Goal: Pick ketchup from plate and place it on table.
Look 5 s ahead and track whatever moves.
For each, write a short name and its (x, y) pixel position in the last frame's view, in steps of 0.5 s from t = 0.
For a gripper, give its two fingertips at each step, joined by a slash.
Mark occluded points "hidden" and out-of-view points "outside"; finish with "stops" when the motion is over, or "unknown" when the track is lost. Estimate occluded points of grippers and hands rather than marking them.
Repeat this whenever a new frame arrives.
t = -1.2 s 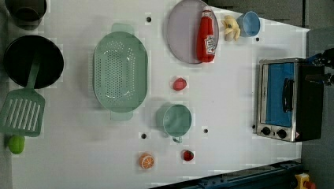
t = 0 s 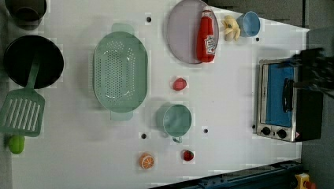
red ketchup bottle: (206, 37) (206, 37) (206, 37) (206, 37) (207, 36) (208, 32) (229, 33) (258, 36) (288, 39) (266, 68) (244, 86)
black robot gripper: (277, 66)/(292, 85) (248, 56)/(265, 68) (224, 48)/(241, 55) (207, 45)/(220, 50) (195, 49)/(204, 52) (195, 46)/(202, 48) (214, 47)/(221, 49) (241, 49)/(247, 51) (268, 52)/(274, 53) (249, 79)/(255, 80) (240, 91)/(248, 95)

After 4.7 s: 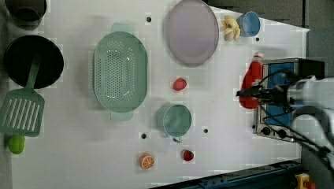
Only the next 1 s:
red ketchup bottle: (252, 84) (238, 89) (225, 94)
black robot gripper: (236, 93)/(243, 94) (243, 88)/(252, 95) (249, 83)/(262, 95)

